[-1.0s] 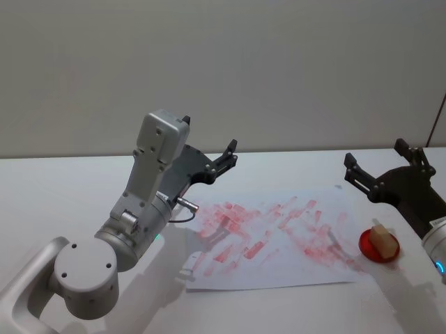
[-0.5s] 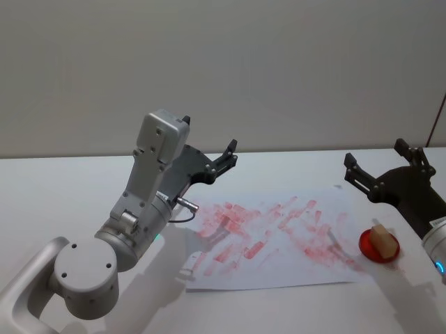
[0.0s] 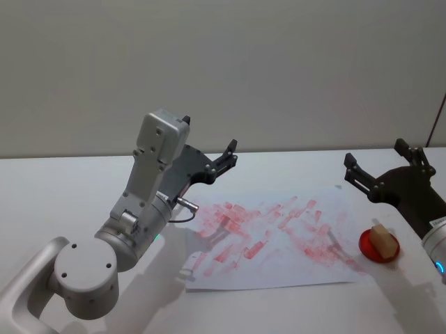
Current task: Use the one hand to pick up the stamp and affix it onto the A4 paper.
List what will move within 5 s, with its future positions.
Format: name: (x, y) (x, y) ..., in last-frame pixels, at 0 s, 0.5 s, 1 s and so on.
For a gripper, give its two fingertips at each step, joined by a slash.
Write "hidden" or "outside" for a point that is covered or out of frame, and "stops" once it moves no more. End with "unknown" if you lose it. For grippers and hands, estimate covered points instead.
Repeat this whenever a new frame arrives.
wooden block stamp: (383, 241) (383, 241) (383, 241) (383, 241) (383, 241) (383, 241) (383, 241) (384, 241) (381, 238) (365, 233) (348, 227)
robot's right gripper: (348, 159)/(395, 145) (350, 163)/(397, 149) (369, 199)/(417, 187) (376, 231)/(423, 220) (377, 247)/(423, 236) (371, 246)/(415, 234) (366, 242)/(403, 231) (374, 238)/(391, 233) (378, 237)/(387, 234) (367, 213)/(376, 210) (336, 205)/(345, 201)

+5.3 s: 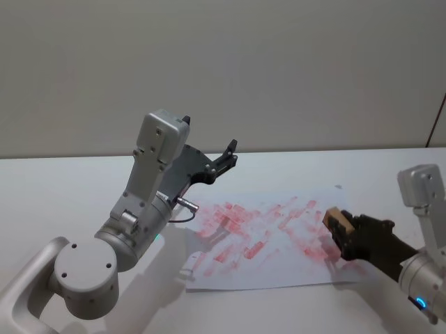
wooden block stamp: (338, 223) (344, 246) (342, 244) (340, 225) (346, 192) (374, 205) (400, 230) (401, 238) (397, 237) stops
robot's right gripper: (332, 222)/(340, 218) (337, 244)/(346, 240) (337, 246)/(345, 242) (335, 229)/(343, 225) (337, 186)/(346, 182) (367, 203)/(377, 200) (393, 227)/(403, 224) (395, 236)/(405, 232) (389, 236)/(399, 232) (383, 235)/(399, 229) (372, 239)/(408, 225)

